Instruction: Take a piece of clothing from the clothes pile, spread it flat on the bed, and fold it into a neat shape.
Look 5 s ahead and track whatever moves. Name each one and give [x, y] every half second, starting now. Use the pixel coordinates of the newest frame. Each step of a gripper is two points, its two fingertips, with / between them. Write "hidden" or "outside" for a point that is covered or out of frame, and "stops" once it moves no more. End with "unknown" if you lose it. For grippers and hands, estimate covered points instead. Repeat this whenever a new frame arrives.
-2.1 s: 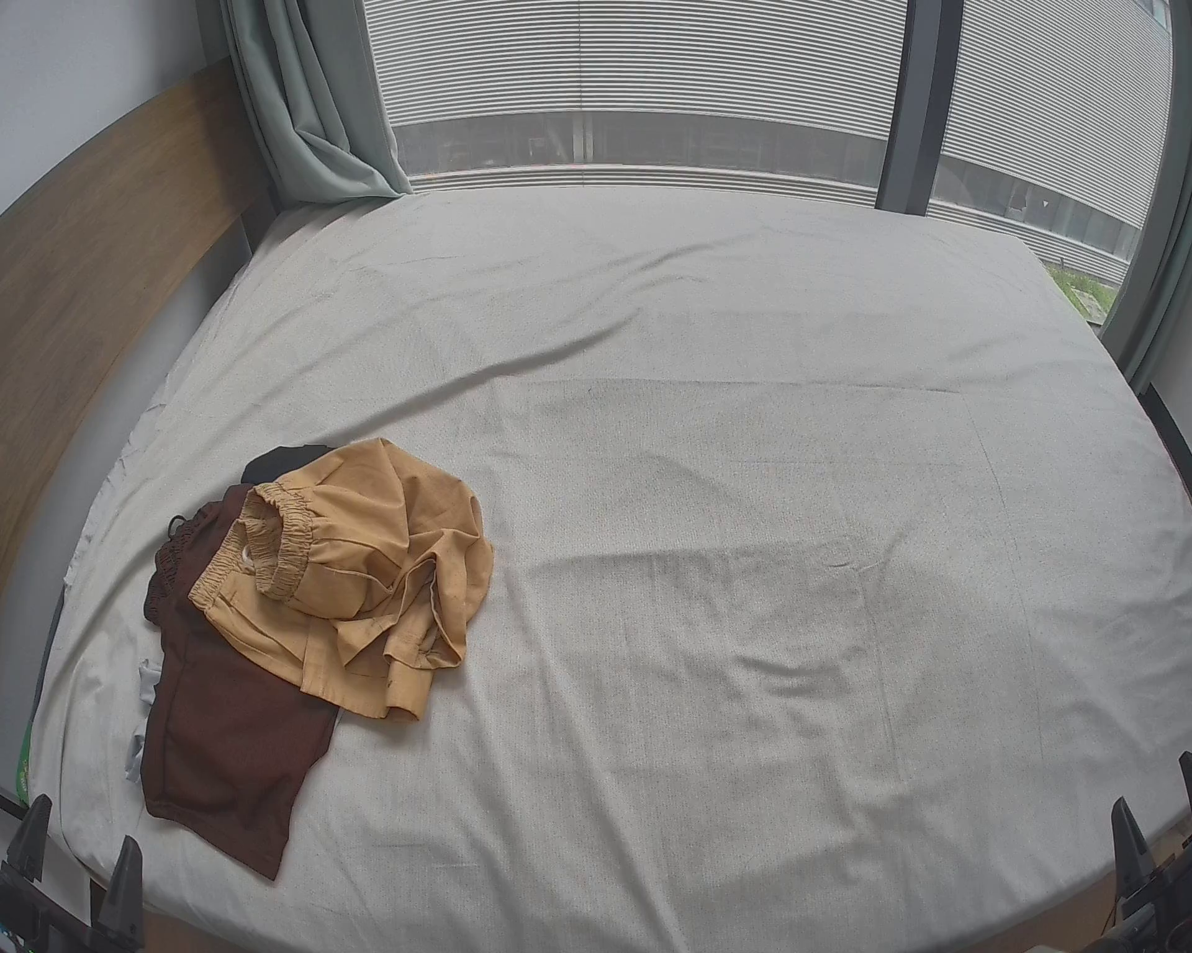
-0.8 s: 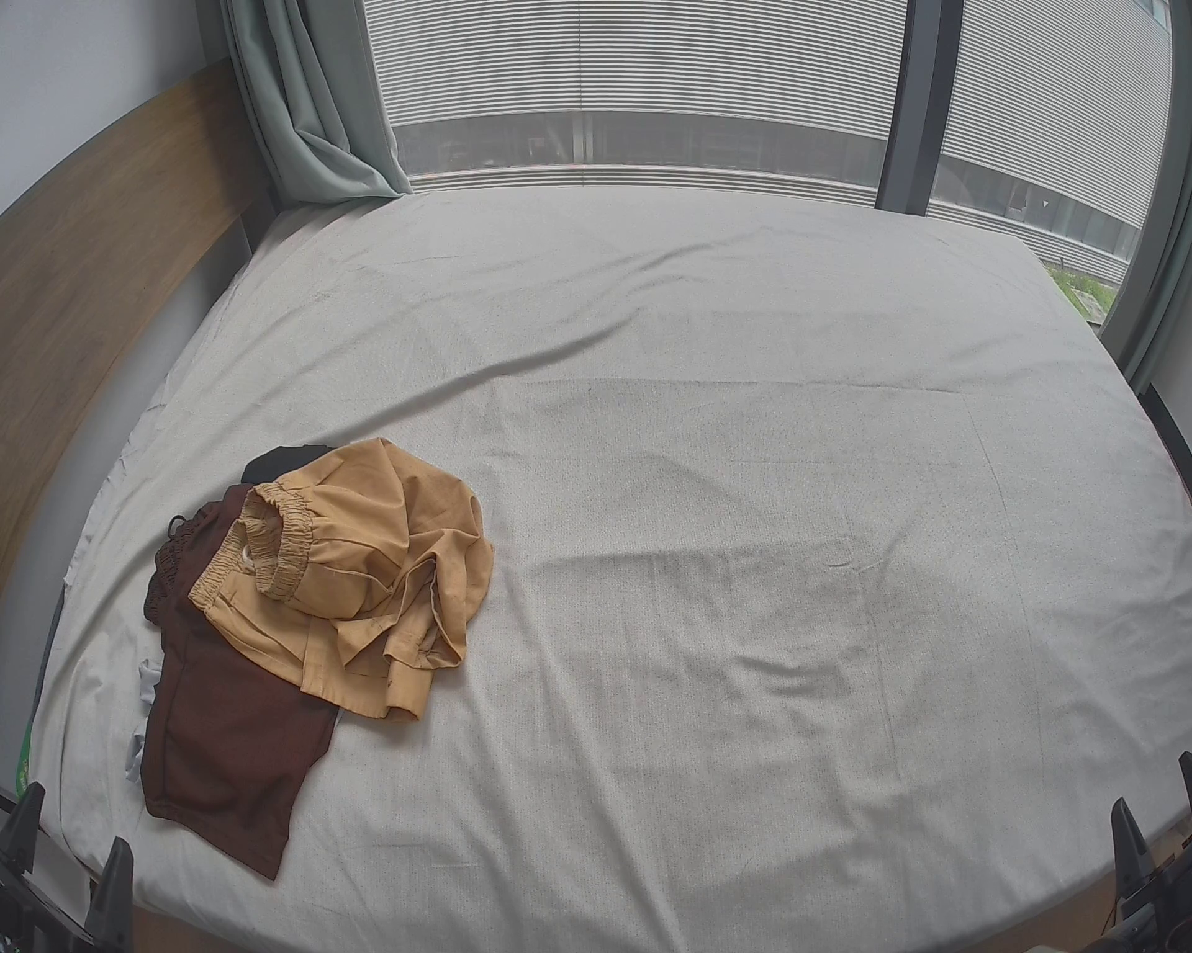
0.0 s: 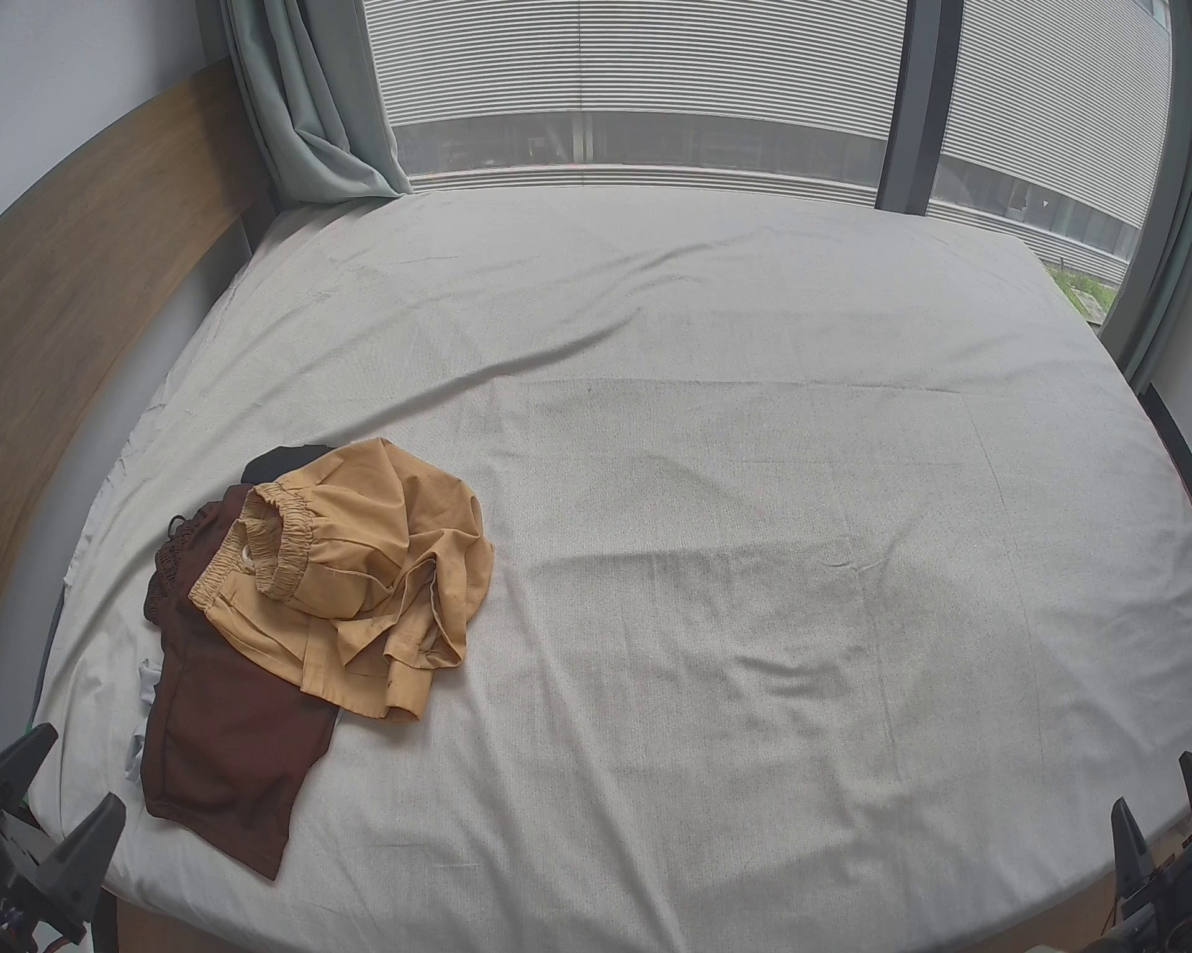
robot's left gripper: [54, 729]/[116, 798] [99, 658]/[159, 704] [172, 632]/[235, 662] [208, 596]/[265, 616] [219, 558]/[274, 563] [228, 562]/[282, 562] [230, 547]/[284, 543] [236, 546]/[282, 541] [251, 544]/[295, 539] [281, 531]/[326, 528] [318, 546]/[364, 545]

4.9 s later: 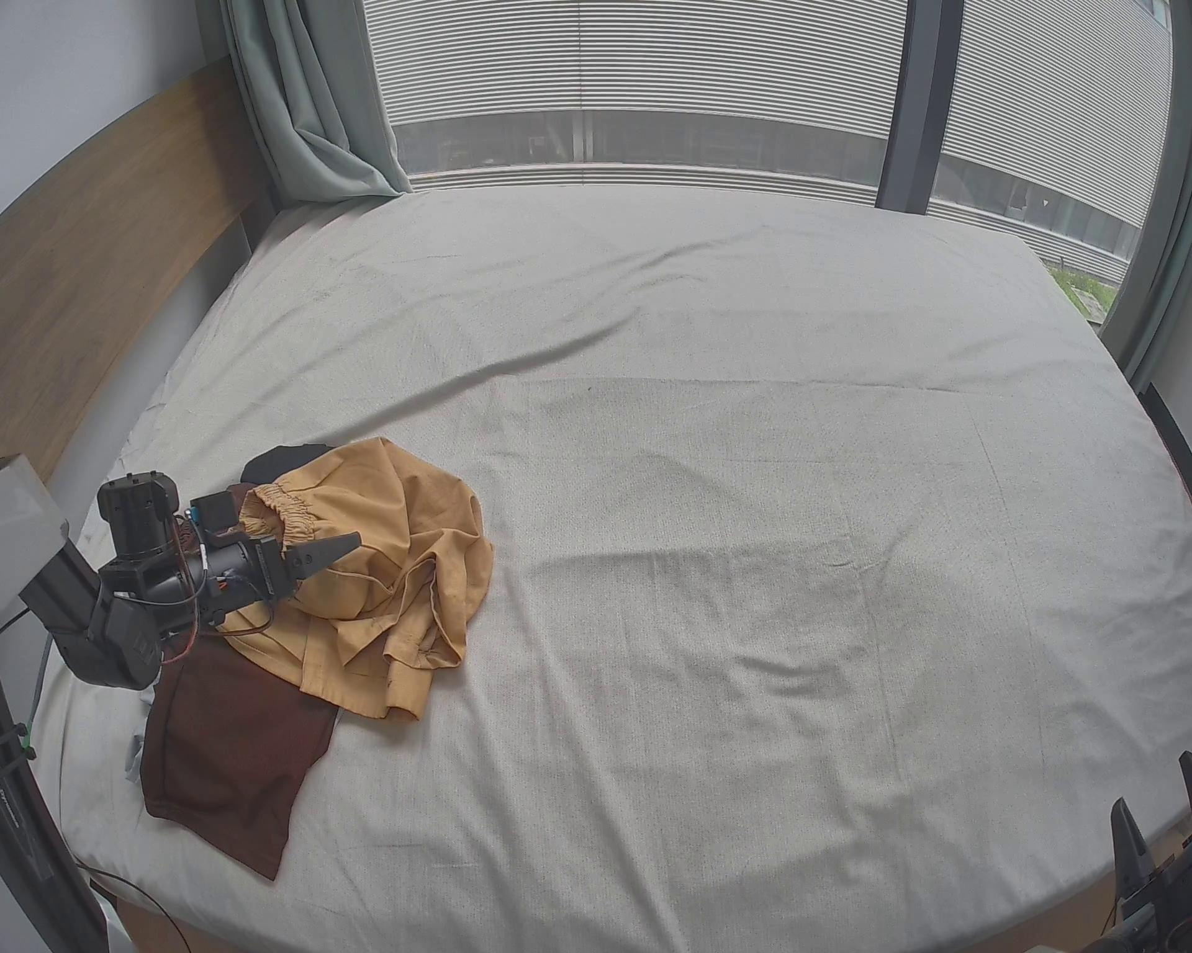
tan drawstring pants: [358, 575] [358, 576] [359, 577] [360, 578] [360, 581] [360, 579] [362, 575] [368, 571] [382, 566] [404, 568] [445, 575]
robot's left gripper: [312, 544]/[358, 542] [325, 558]/[372, 558] [335, 565]/[355, 566] [346, 574]/[348, 574] [340, 586]/[343, 585] [326, 548]/[328, 546] [325, 510]/[327, 507] [339, 441]/[340, 437] [377, 409]/[379, 404] [460, 415]/[462, 410] [540, 449]/[542, 444]

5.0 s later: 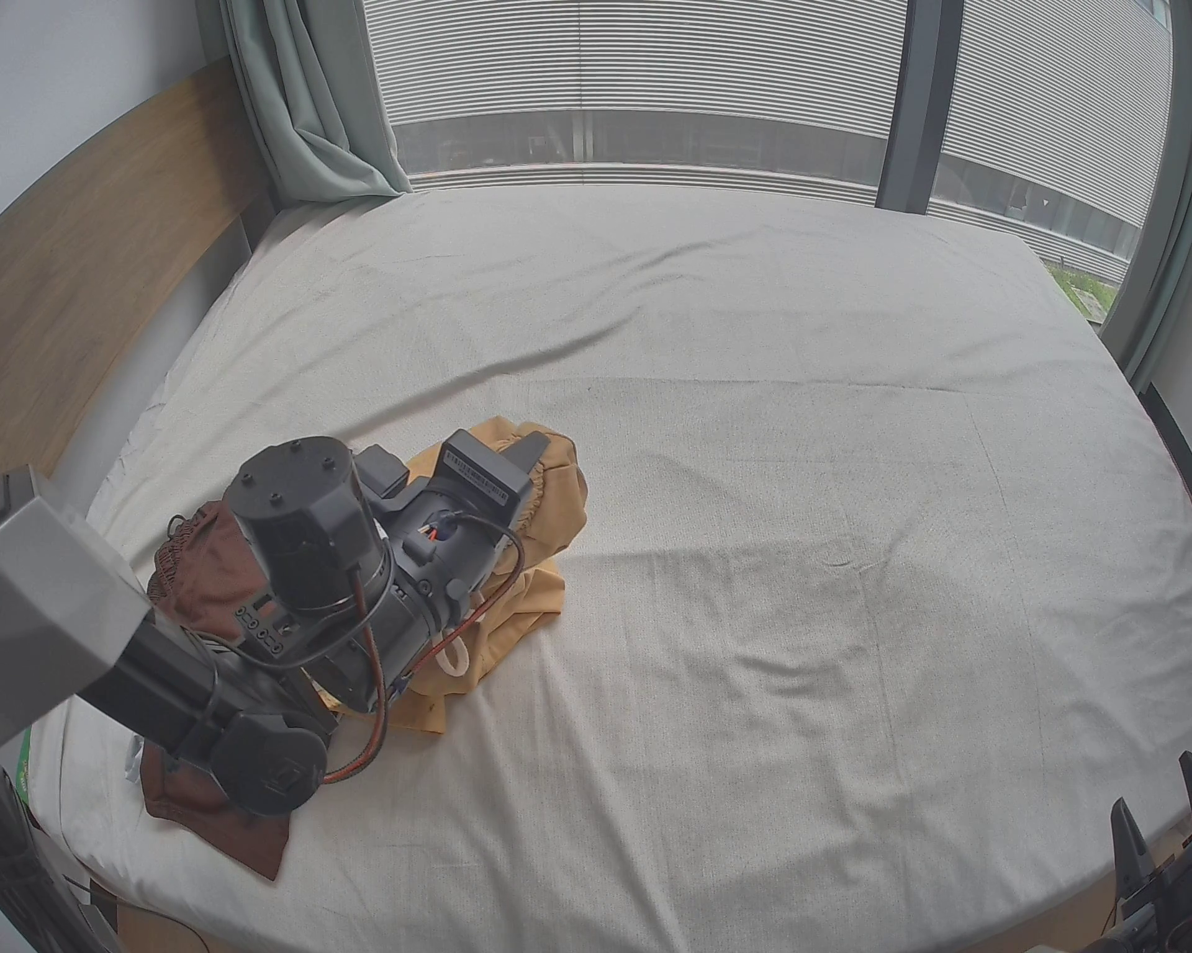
tan drawstring pants: [445, 575] [486, 594] [534, 610] [583, 628] [672, 633] [786, 627] [838, 627] [794, 634] [751, 642] [712, 637] [672, 644]
robot's left gripper: [540, 449]/[542, 444] [598, 467]/[601, 462] [687, 492]/[691, 488] [785, 525]/[789, 521] [896, 512]/[901, 508] [1015, 399]/[1020, 393] [882, 359]/[886, 352] [723, 465]/[727, 461] [620, 484]/[624, 481] [530, 480]/[533, 477] [467, 511]/[470, 510]

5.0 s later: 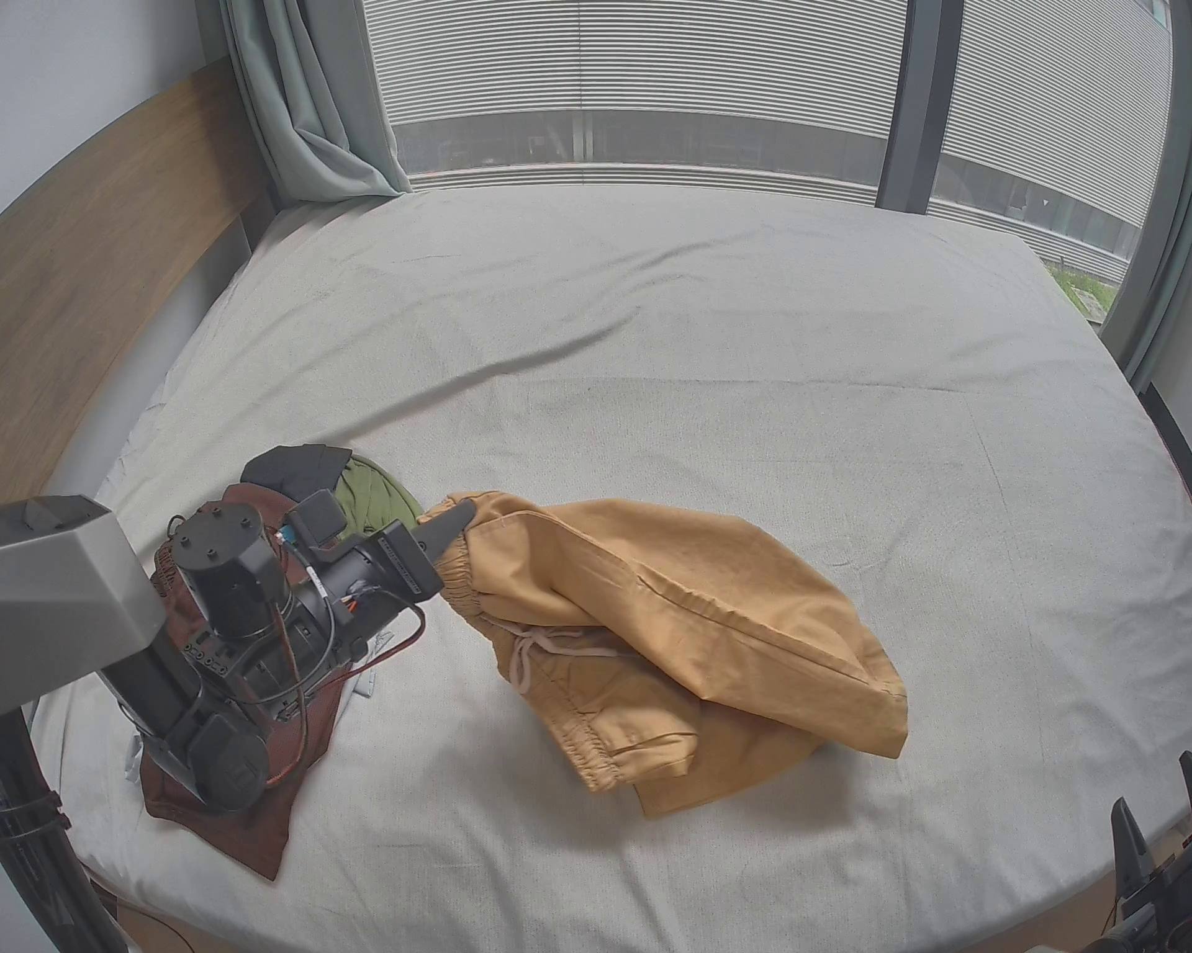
tan drawstring pants: [672, 644] [643, 651] [637, 654] stops
robot's left gripper: [467, 511]/[470, 510] [429, 536]/[432, 535] [414, 548]/[418, 548] [416, 550]/[420, 549] [413, 545]/[417, 544] stops
robot's right gripper: [1120, 799]/[1184, 754] [1120, 799]/[1184, 754] [1120, 800]/[1184, 754] [1120, 799]/[1184, 754] [1155, 772]/outside [1166, 681]/outside [1113, 613]/[1163, 574] [1079, 552]/[1120, 531] [1006, 566]/[1051, 555] [943, 604]/[991, 598] [903, 625]/[952, 627]

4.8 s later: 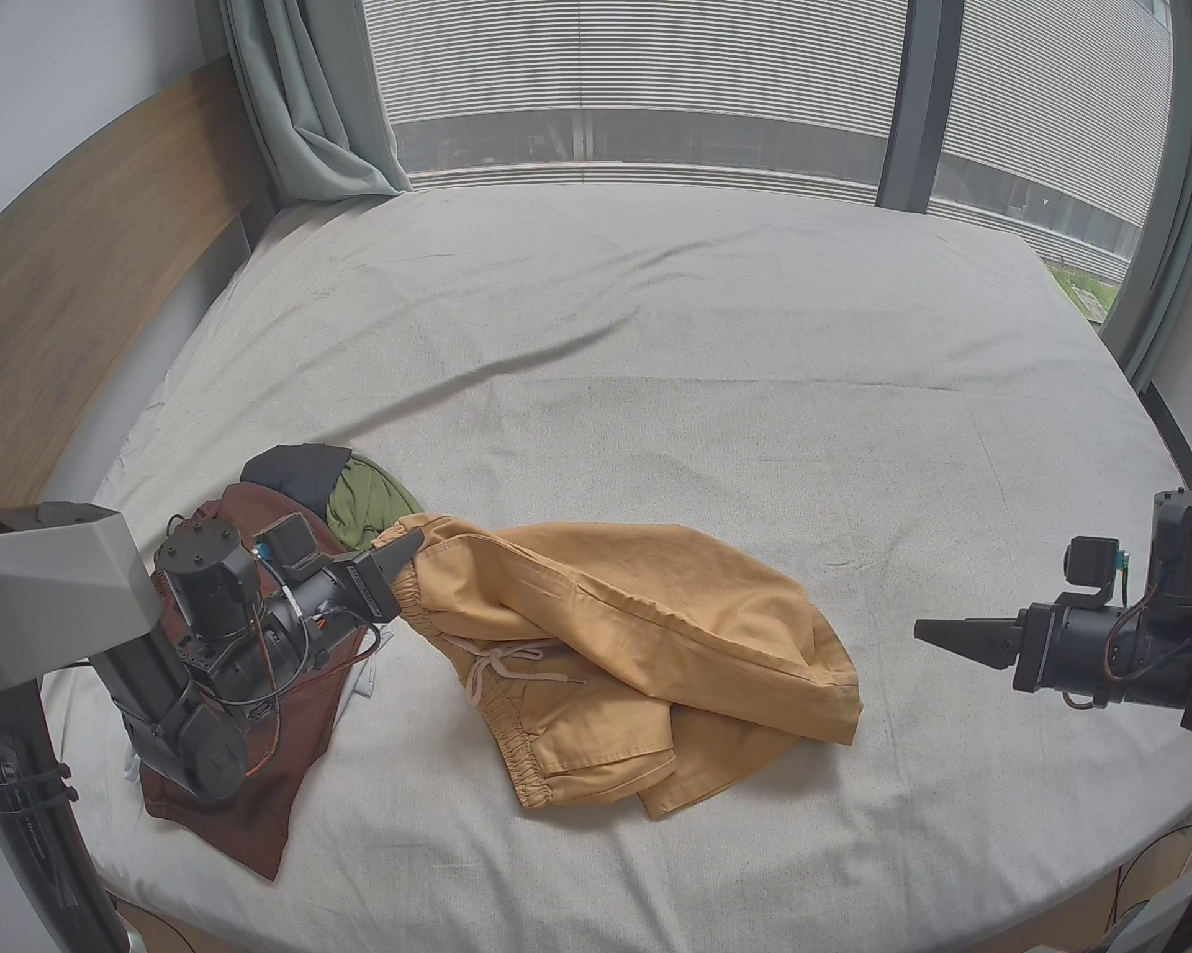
tan drawstring pants: [628, 655] [628, 655] [628, 655] [628, 655] [628, 655] [628, 654] [628, 652] [626, 647] [623, 640] [618, 627] [611, 611]
robot's left gripper: [417, 538]/[421, 537] [418, 538]/[422, 538] [418, 538]/[421, 538] [418, 538]/[421, 538] [417, 537]/[420, 537] [417, 537]/[420, 536] [418, 539]/[421, 538] [419, 540]/[422, 540] [419, 534]/[422, 533] [403, 455]/[406, 454] [390, 422]/[393, 421]
robot's right gripper: [918, 623]/[967, 620] [884, 641]/[932, 648] [858, 656]/[907, 669] [836, 662]/[882, 682] [812, 652]/[854, 682] [787, 654]/[819, 689] [795, 633]/[817, 668] [795, 635]/[812, 664] [810, 635]/[811, 637] [841, 579]/[842, 581] [867, 544]/[867, 546]

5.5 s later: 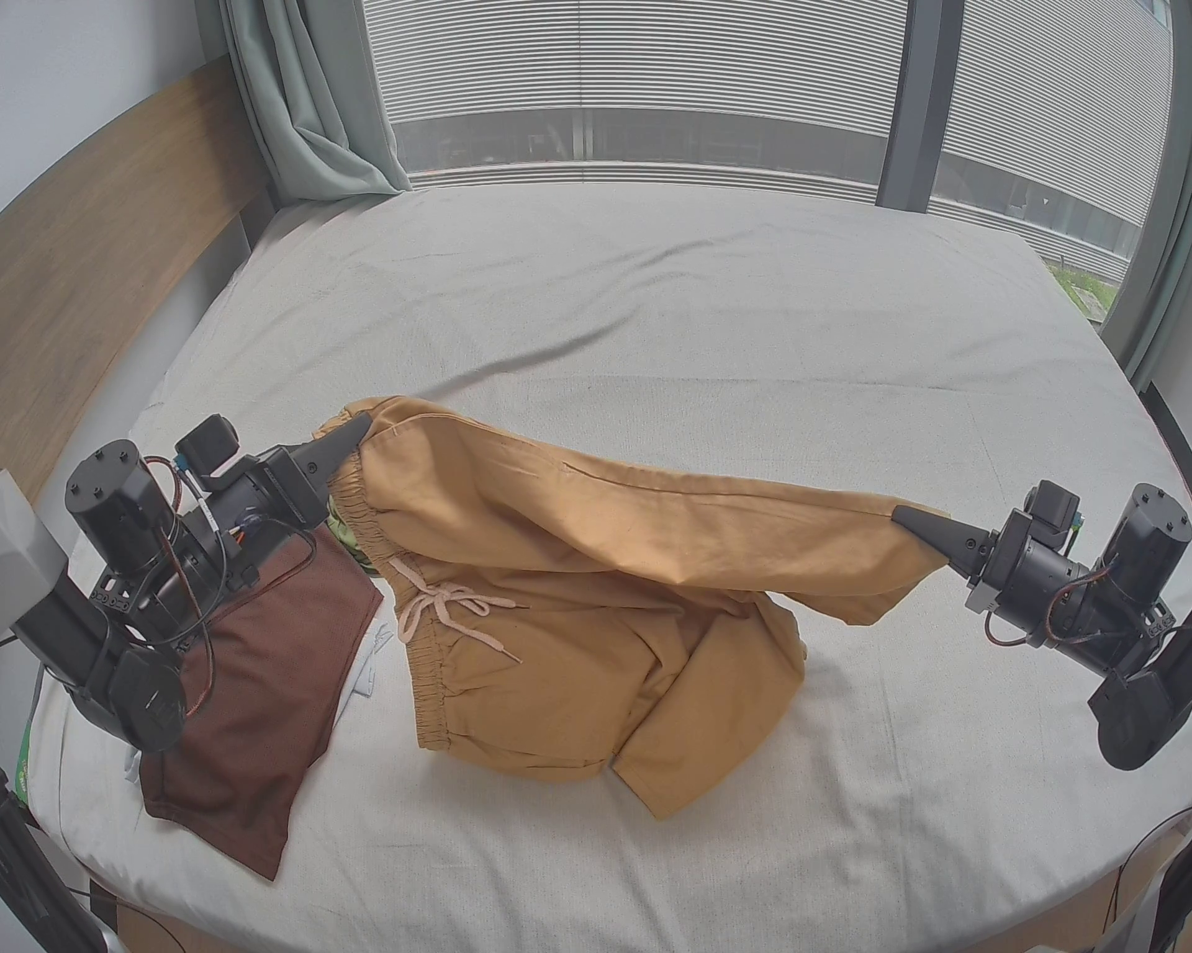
tan drawstring pants: [603, 596] [608, 602] [611, 587] [617, 576] [623, 575] [629, 573] [625, 570] [617, 566] stops
robot's left gripper: [364, 424]/[367, 423] [375, 459]/[378, 459] [364, 448]/[366, 448] [348, 431]/[350, 431] [347, 434]/[350, 434] [353, 450]/[356, 450] [356, 451]/[359, 451] [355, 428]/[358, 427] [367, 423]/[370, 422] [379, 430]/[383, 429] [381, 415]/[384, 413]
robot's right gripper: [897, 509]/[897, 511] [908, 490]/[908, 492] [925, 470]/[925, 472] [932, 457]/[932, 459] [949, 429]/[948, 431] [954, 422]/[953, 424] [936, 436]/[936, 438] [913, 415]/[913, 418] [882, 412]/[883, 414] [865, 400]/[865, 401] [844, 391]/[845, 392]

